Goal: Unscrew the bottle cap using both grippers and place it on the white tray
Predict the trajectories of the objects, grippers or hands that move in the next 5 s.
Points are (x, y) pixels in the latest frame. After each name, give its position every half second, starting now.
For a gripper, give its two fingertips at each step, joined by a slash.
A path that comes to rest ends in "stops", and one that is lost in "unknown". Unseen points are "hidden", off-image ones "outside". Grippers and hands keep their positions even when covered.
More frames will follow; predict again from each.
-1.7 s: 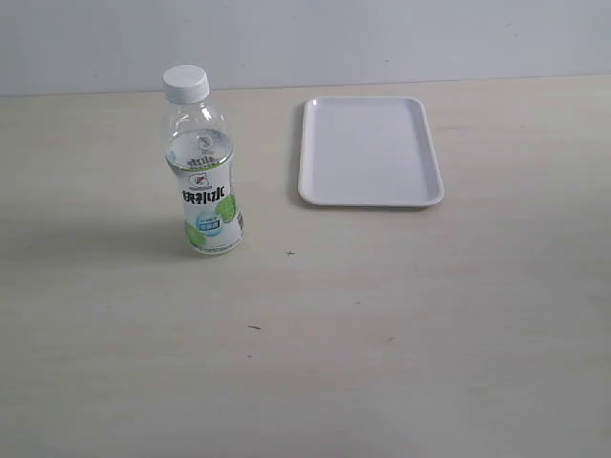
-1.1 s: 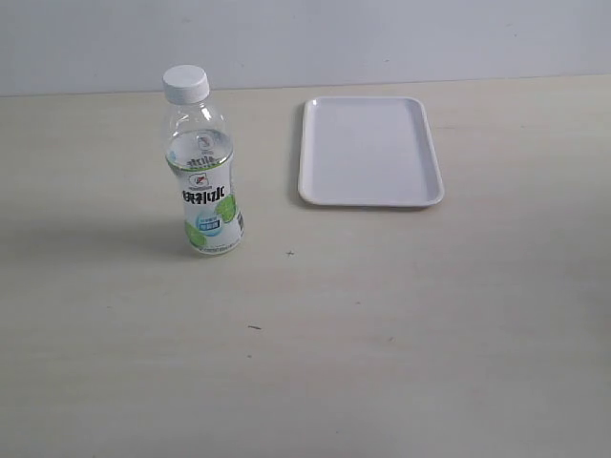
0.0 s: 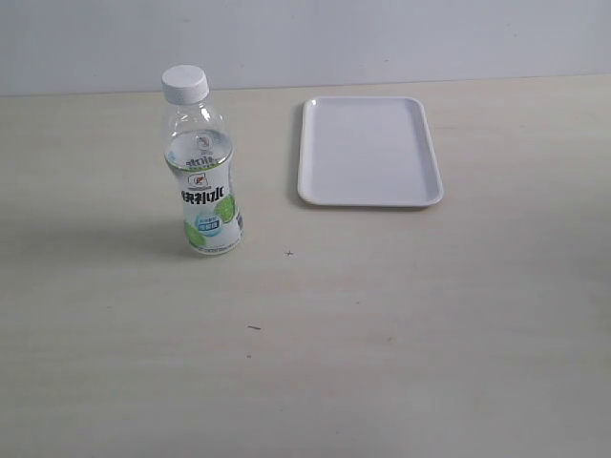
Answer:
clear plastic drink bottle: (203, 173) (203, 173) (203, 173) (203, 173) (203, 173) (203, 173) (203, 173) (205, 174) (213, 177) (227, 179) (227, 180)
white bottle cap: (185, 84) (185, 84) (185, 84) (185, 84) (185, 84) (185, 84) (186, 85) (191, 89) (212, 96) (235, 99) (236, 100)
robot's left gripper: outside (65, 100)/(66, 100) (146, 169)/(147, 169) (137, 174)/(192, 226) (168, 176)/(217, 225) (218, 176)/(259, 228) (217, 173)/(256, 215) (227, 180)/(253, 212) (236, 182)/(259, 219) stops

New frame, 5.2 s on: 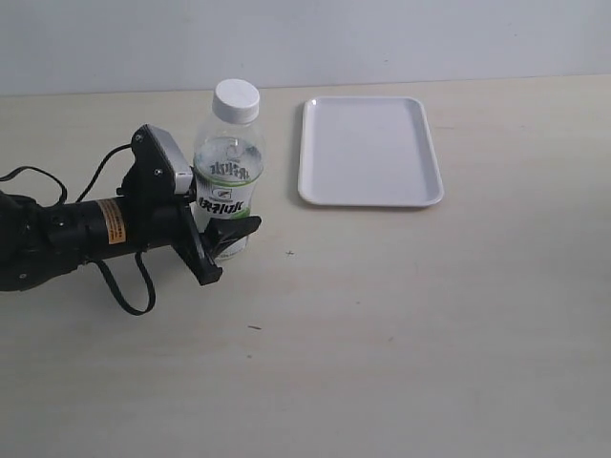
robot's right gripper: outside (409, 65)/(409, 65) (266, 78)/(267, 77) (223, 90)/(268, 77) (226, 99)/(281, 80) (217, 105)/(271, 85) (215, 100)/(258, 86) (214, 101)/(252, 87) (222, 117)/(244, 89) (242, 129)/(228, 90) (251, 129)/(222, 92)

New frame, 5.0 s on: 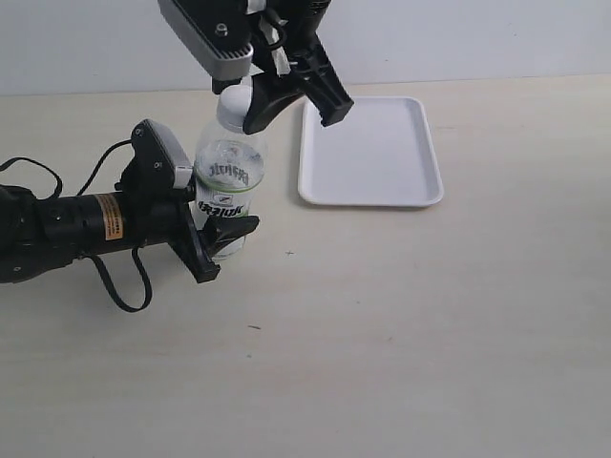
white bottle cap: (240, 108) (241, 107) (240, 102) (237, 97) (236, 96) (235, 96) (234, 97) (231, 100) (232, 100) (234, 99) (233, 95)
robot's right gripper: (251, 129)/(222, 92) (258, 125)/(217, 93) (263, 139)/(204, 81) (224, 140)/(229, 83) (215, 116)/(271, 88) (195, 103)/(253, 86) (215, 105)/(254, 92) (228, 119)/(237, 84) (245, 121)/(223, 81) (257, 114)/(215, 83) (266, 120)/(208, 77)

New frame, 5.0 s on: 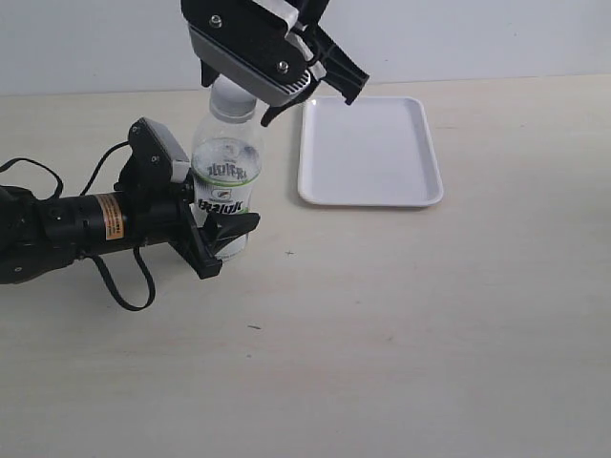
clear plastic drink bottle: (226, 180) (226, 180) (226, 180) (226, 180) (226, 180) (226, 180) (225, 180) (225, 181) (223, 178) (217, 167) (215, 168)
white bottle cap: (233, 95) (233, 95) (233, 95) (233, 95) (232, 95) (231, 94) (229, 94) (229, 95) (236, 58) hidden (423, 13)
robot's left gripper: (238, 186)/(261, 221) (238, 185)/(261, 221) (238, 185)/(261, 220) (238, 185)/(261, 220) (238, 185)/(261, 220) (238, 185)/(261, 220) (238, 186)/(262, 221) (238, 186)/(261, 221) (239, 187)/(262, 222) (231, 181)/(259, 208) (235, 185)/(263, 209)
robot's right gripper: (266, 120)/(208, 77) (253, 128)/(223, 61) (220, 119)/(254, 71) (202, 106)/(265, 84) (203, 111)/(261, 96) (214, 111)/(250, 96) (228, 121)/(232, 85) (247, 121)/(217, 83) (256, 109)/(213, 77) outside (401, 15)/outside

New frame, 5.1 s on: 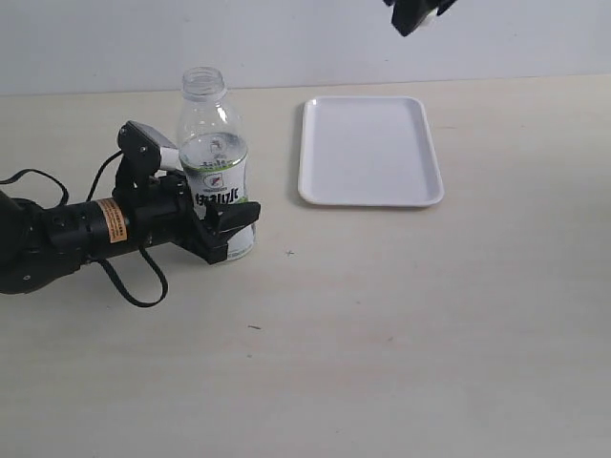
white bottle cap: (423, 13) (382, 120) hidden hidden (363, 165) stops
robot's right gripper: (393, 35)/(425, 17) (360, 135)/(387, 121) (350, 160)/(373, 146) (348, 164)/(372, 151) (348, 175)/(372, 162) (336, 177)/(380, 153) (344, 112)/(355, 107) (344, 79)/(344, 79) outside outside outside

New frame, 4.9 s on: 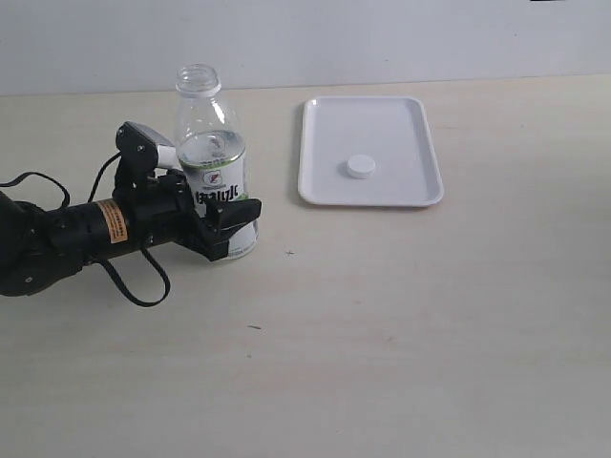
robot's left gripper: (236, 183)/(264, 206) (231, 175)/(272, 210) (226, 180)/(268, 219) (195, 198)/(238, 236) (190, 240)/(209, 262) (87, 213)/(87, 214) outside outside outside outside outside

